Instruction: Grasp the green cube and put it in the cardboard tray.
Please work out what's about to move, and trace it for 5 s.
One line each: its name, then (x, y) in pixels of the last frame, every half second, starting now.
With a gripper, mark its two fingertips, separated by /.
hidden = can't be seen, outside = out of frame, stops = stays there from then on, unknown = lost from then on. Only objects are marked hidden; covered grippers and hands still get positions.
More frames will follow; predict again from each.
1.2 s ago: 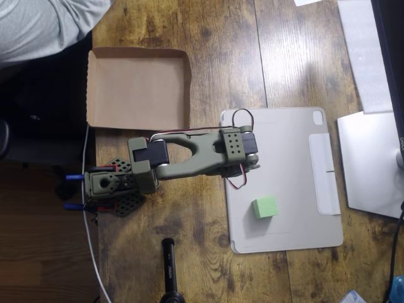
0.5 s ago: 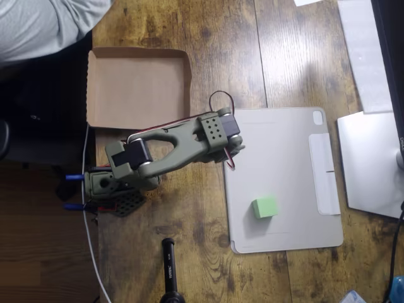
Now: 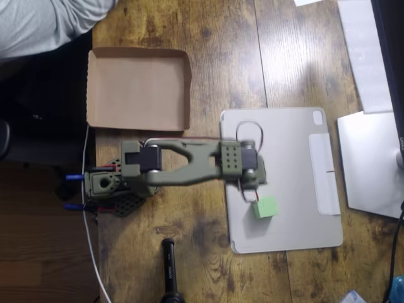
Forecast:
green cube: (265, 208) (265, 208) (265, 208) (265, 208) (266, 207) (266, 207) (264, 206) (260, 197) (220, 149) (186, 115) (171, 104)
gripper: (228, 183)/(228, 183) (249, 207)/(249, 207) (245, 197)/(262, 195) (242, 208)/(266, 206) (244, 208)/(266, 207) (241, 204)/(265, 203) (244, 205)/(253, 205) (244, 205)/(250, 205) (206, 145)/(211, 143) (162, 122)/(166, 118) (158, 115)/(162, 111)

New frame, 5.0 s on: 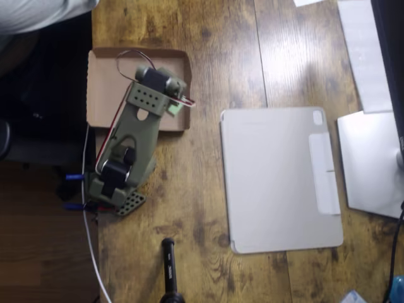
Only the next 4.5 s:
green cube: (171, 104) (166, 103) (164, 104) (156, 99) (150, 92) stops
gripper: (158, 115)/(162, 111) (155, 114)/(161, 107) (155, 115)/(165, 105) (162, 122)/(169, 116) (182, 158)/(184, 158) (182, 167)/(185, 167) (181, 168)/(181, 168) (184, 171)/(184, 171) stops

